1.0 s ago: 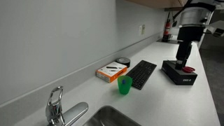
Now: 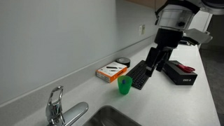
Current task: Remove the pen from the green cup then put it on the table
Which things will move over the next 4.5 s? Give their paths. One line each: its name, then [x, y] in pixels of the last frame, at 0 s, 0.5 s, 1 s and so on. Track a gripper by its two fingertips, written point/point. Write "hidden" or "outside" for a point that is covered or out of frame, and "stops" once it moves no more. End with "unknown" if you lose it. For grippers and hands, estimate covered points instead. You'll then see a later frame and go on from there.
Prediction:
blue-capped pen: [124, 86] [124, 86] [124, 86] [124, 86] [122, 84] [120, 82] [118, 79] [125, 65] [138, 79] [138, 90]
green plastic cup: [125, 85] [125, 85] [125, 85] [125, 85] [122, 84] [119, 84] [116, 83] stops
black robot gripper: [148, 76]/[158, 71] [130, 80]/[146, 76] [125, 78]/[140, 75] [121, 81]/[131, 75] [120, 81]/[127, 76] [120, 80]/[124, 77] [120, 79]/[122, 78] [128, 65]/[130, 63] [142, 77]/[145, 76] [141, 84]/[145, 83]

